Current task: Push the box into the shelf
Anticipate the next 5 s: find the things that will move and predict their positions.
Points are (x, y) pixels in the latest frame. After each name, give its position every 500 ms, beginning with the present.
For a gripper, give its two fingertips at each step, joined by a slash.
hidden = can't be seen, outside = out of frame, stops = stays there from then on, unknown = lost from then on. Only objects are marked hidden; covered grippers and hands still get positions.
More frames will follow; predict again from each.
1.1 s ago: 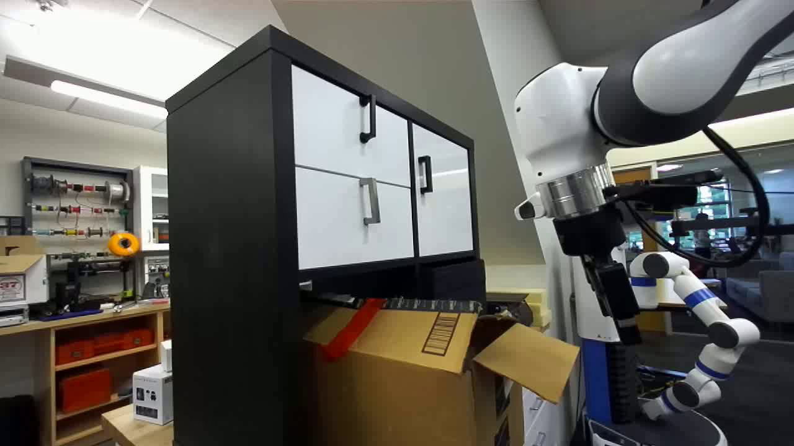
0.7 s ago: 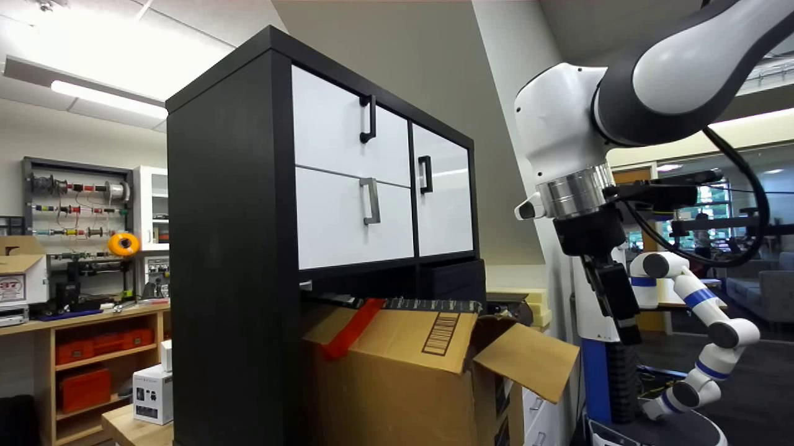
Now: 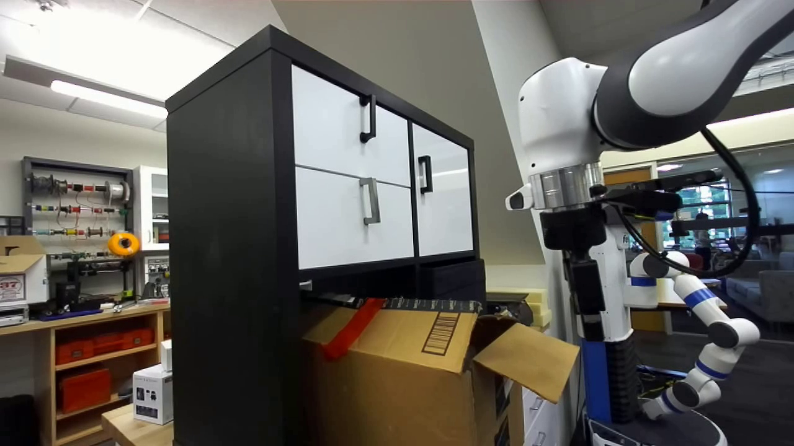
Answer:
cardboard box: (422, 390) (422, 390) (422, 390) (422, 390) (422, 390) (421, 390) (419, 390) (412, 390) (380, 389) (355, 388) (345, 388)
gripper: (582, 314)/(592, 339) (566, 331)/(570, 355) (562, 348)/(563, 373) (563, 364)/(561, 391) (555, 391)/(552, 408) (533, 396)/(532, 399) (510, 388)/(509, 389) (492, 385)/(492, 386) (460, 381)/(459, 382) (420, 381)/(419, 382) (399, 378)/(399, 379)

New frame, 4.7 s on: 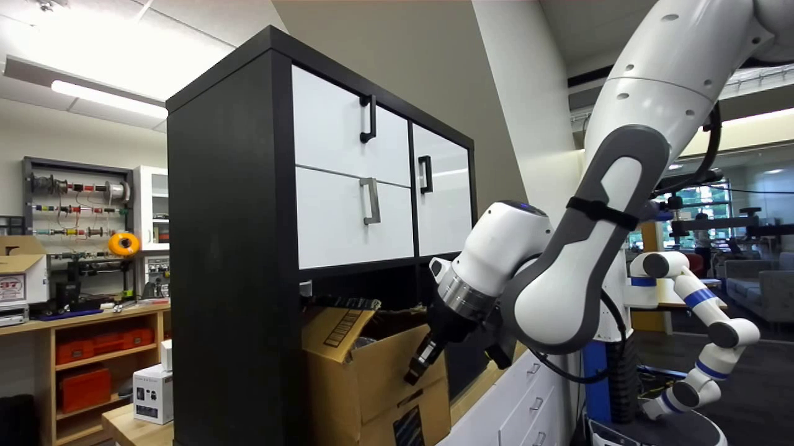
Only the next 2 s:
gripper: (411, 380)/(410, 381) (396, 378)/(396, 378) (405, 382)/(402, 387) (472, 382)/(468, 405) (523, 359)/(526, 393)

